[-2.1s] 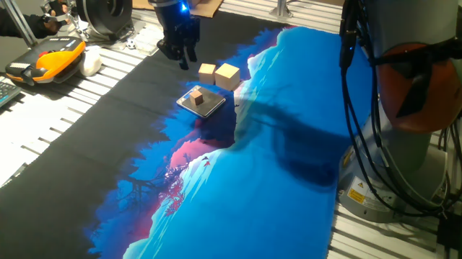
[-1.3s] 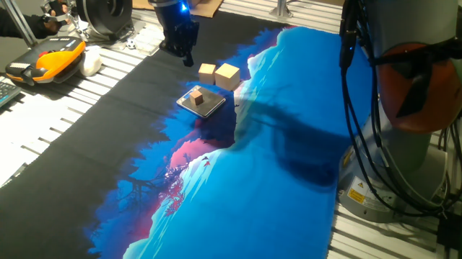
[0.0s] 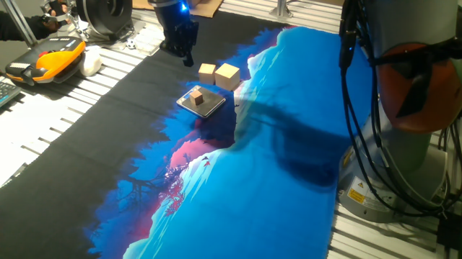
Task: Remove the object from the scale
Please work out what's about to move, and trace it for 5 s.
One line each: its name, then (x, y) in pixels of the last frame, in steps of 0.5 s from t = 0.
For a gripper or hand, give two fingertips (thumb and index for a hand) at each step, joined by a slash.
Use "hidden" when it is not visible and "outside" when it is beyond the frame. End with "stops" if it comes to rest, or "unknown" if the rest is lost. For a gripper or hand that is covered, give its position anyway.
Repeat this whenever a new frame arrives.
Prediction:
operator's hand: (66, 19)/(65, 6) (59, 10)/(57, 1) outside outside outside outside outside (50, 4)/(44, 0) (53, 7)/(47, 1) (54, 9)/(49, 1) (56, 10)/(51, 1)
gripper: (189, 63)/(189, 63) (189, 64)/(189, 64) (190, 63)/(190, 63) (189, 63)/(189, 63) (189, 63)/(189, 63) (185, 66)/(192, 59) (182, 75)/(194, 65) (186, 84)/(196, 75) (188, 90)/(199, 82) (189, 94)/(199, 85) (191, 98)/(201, 90)

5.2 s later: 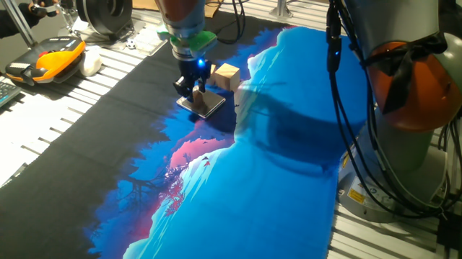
small wooden cube: (196, 98) (197, 97) (197, 97) (195, 93) (194, 91) (196, 94) (198, 94) (200, 95) (202, 96) (207, 99) (213, 102)
operator's hand: (56, 10)/(52, 1) (56, 10)/(52, 1) (56, 10)/(52, 1) (53, 8)/(47, 1) (51, 7)/(43, 1) (51, 7)/(44, 1) (51, 8)/(44, 2) (51, 8)/(44, 2) (50, 8)/(44, 2) stops
gripper: (191, 99)/(201, 91) (191, 99)/(201, 90) (193, 99)/(201, 91) (194, 93)/(199, 88) (191, 90)/(198, 85) (193, 94)/(199, 89) (198, 97)/(204, 91) (198, 97)/(204, 91) (198, 97)/(204, 91) (198, 97)/(204, 91) (207, 99)/(213, 92)

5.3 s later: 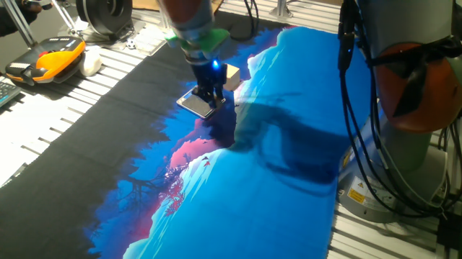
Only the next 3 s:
small wooden cube: (216, 104) (218, 106) (221, 109) (228, 114) stops
gripper: (213, 104)/(219, 98) (216, 108)/(222, 102) (216, 111)/(223, 103) (212, 111)/(223, 101) (207, 95)/(210, 92) (207, 84)/(207, 84) (206, 84)/(206, 84)

